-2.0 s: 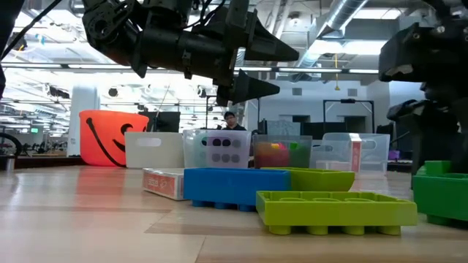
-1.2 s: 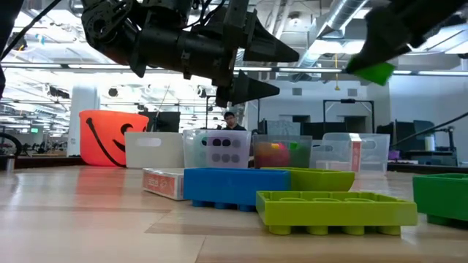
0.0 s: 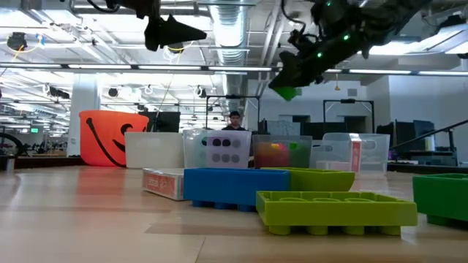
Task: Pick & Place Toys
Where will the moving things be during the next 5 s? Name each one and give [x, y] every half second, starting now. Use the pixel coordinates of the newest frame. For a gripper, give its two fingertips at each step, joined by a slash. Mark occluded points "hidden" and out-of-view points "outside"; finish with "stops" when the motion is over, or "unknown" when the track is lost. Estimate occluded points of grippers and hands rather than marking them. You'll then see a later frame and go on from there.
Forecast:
small green block: [287, 90] [292, 148] stops
large dark green block: [450, 199] [450, 199] [450, 199] [450, 199] [450, 199] [450, 199] [441, 198] [422, 195] [403, 192] [391, 189] [377, 188]
lime green curved block: [307, 182] [307, 182] [307, 182] [307, 182] [307, 182] [307, 182] [307, 182] [307, 182] [307, 182] [306, 182] [296, 181]
robot's left gripper: [206, 34]/outside [203, 34]/outside [209, 21]/outside [214, 17]/outside [215, 20]/outside stops
robot's right gripper: [271, 87]/[277, 88] [261, 110]/[276, 110] [297, 96]/[292, 98] [425, 104]/[358, 118] outside/[378, 152] outside/[384, 178] outside/[385, 181] [464, 188]/[362, 175] [435, 187]/[350, 172] [456, 199]/[374, 186] [421, 187]/[373, 180]

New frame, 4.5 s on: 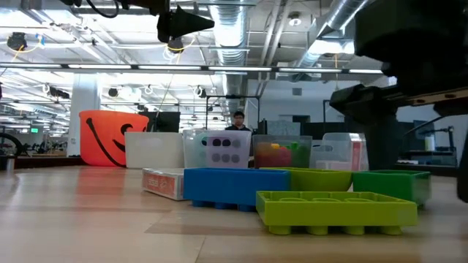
large dark green block: [391, 189] [377, 188] [362, 186] [319, 137] [276, 87] [273, 45] [266, 40] [260, 39] [258, 39] [251, 51] [222, 95]
lime green curved block: [306, 182] [296, 181] [287, 180] [279, 176] [271, 172] stops
robot's left gripper: [215, 22]/outside [215, 22]/outside [215, 22]/outside [215, 23]/outside [211, 36]/[221, 0] [213, 51]/[226, 16] [230, 52]/[243, 14] [246, 57]/[262, 20] [249, 59]/[262, 32] [254, 48]/[257, 41] [220, 97]/[225, 96]
robot's right gripper: [456, 199]/[374, 186] [421, 187]/[373, 180] [397, 183]/[361, 177] [322, 140]/[306, 135] [287, 90]/[286, 81] [284, 49]/[287, 37] [279, 47]/[282, 35] [269, 45]/[272, 33] [269, 44]/[272, 33] [269, 47]/[273, 35] [265, 58]/[269, 45]

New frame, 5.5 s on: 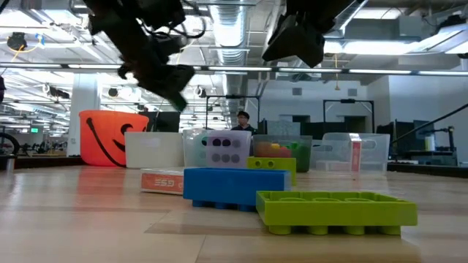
large dark green block: [174, 98] [150, 145] hidden hidden hidden hidden hidden hidden hidden hidden hidden
lime green curved block: [271, 172] [271, 172] [271, 172] [271, 172] [271, 172] [271, 172] [271, 172] [271, 172] [266, 171] [262, 171] [260, 171]
robot's left gripper: [172, 98]/[177, 100] [150, 104]/[168, 106] [199, 94]/[212, 83] [214, 69]/[225, 56] [218, 59]/[229, 46] [215, 69]/[226, 55] [213, 73]/[224, 59] stops
robot's right gripper: [264, 59]/[269, 47] [263, 58]/[268, 46] [278, 67]/[276, 58] [325, 97]/[325, 86] [316, 85]/[310, 92] [287, 141]/[286, 148] [293, 163]/[288, 166] [296, 162]/[287, 168] [290, 172]/[288, 173] [291, 177]/[289, 177] [289, 175]/[284, 170]

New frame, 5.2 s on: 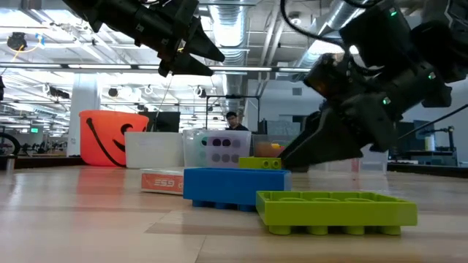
lime green curved block: [260, 171] [260, 171] [260, 171] [260, 171] [260, 171] [275, 131] [288, 86] [286, 57] [279, 46] [279, 45] [278, 41]
robot's left gripper: [213, 72]/[224, 59] [213, 72]/[224, 59] [213, 73]/[224, 59] [213, 73]/[224, 59] [213, 73]/[223, 60] [213, 73]/[224, 60] [218, 69]/[228, 48] [228, 60]/[236, 30] [237, 57]/[244, 22] [259, 57]/[264, 19] [262, 49]/[266, 9]
robot's right gripper: [284, 166]/[278, 161] [280, 159]/[273, 156] [286, 160]/[274, 159] [261, 184]/[256, 184] [252, 188]/[249, 187] [257, 182]/[255, 181] [268, 72]/[269, 74] [266, 63]/[267, 63] [261, 51]/[263, 51] stops

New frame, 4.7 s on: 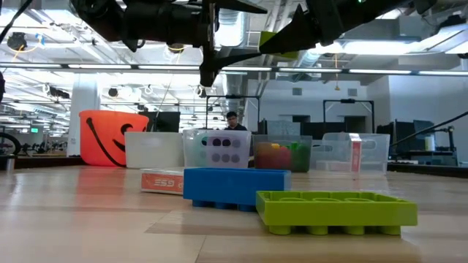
lime green curved block: [279, 45] [278, 38] [276, 31] [275, 34] [276, 35] [276, 37] [270, 65] [248, 115] [223, 91] [165, 103] hidden
robot's left gripper: [262, 51]/[266, 12] [262, 50]/[267, 11] [262, 49]/[267, 9] [264, 59]/[271, 21] [265, 57]/[271, 19] [266, 49]/[269, 28] [264, 60]/[268, 42] [240, 112]/[248, 101] [217, 87]/[225, 83] [160, 96]/[170, 96] [161, 101]/[175, 100]
robot's right gripper: [261, 50]/[262, 50] [259, 46]/[261, 47] [257, 37]/[258, 38] [256, 37]/[258, 38] [257, 39]/[258, 40] [257, 40]/[259, 41] [256, 38]/[258, 39] [263, 29]/[268, 29] [264, 31]/[268, 31] stops

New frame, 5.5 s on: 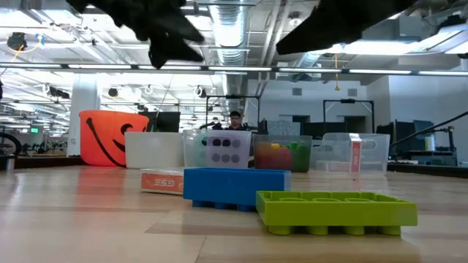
large blue block: [236, 188] [236, 188] [236, 188] [236, 188] [236, 188] [236, 188] [236, 188] [236, 188] [234, 187] [230, 184] [226, 180]
flat lime green block: [336, 212] [336, 212] [336, 212] [336, 212] [336, 212] [336, 212] [336, 212] [336, 212] [330, 208] [315, 199] [300, 190]
robot's left gripper: [203, 61]/[204, 44] [207, 42]/[210, 26] [213, 43]/[218, 30] [199, 38]/[202, 16] [208, 56]/[211, 31] [214, 44]/[217, 17] stops
robot's right gripper: [278, 48]/[277, 51] [293, 40]/[284, 55] [229, 75]/[225, 92] [231, 107]/[240, 115] [228, 126]/[245, 138] [241, 163]/[256, 162] [244, 173]/[256, 173] [249, 178]/[257, 178] [253, 181]/[259, 181] [260, 190]/[265, 189] [256, 186]/[261, 185]

